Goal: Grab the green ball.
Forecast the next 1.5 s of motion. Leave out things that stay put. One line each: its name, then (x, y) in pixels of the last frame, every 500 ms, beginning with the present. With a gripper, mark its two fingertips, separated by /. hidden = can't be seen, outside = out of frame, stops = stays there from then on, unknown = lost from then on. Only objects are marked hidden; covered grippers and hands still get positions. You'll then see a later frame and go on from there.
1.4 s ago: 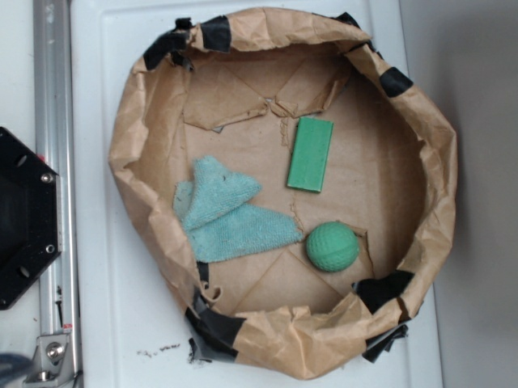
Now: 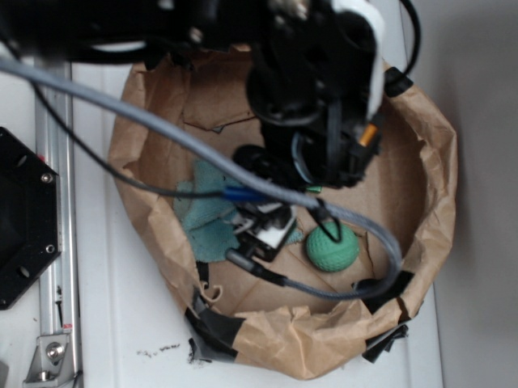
black robot gripper: (279, 150)/(344, 174) (306, 212)/(369, 241) (322, 228)/(367, 251) (291, 194)/(339, 214)

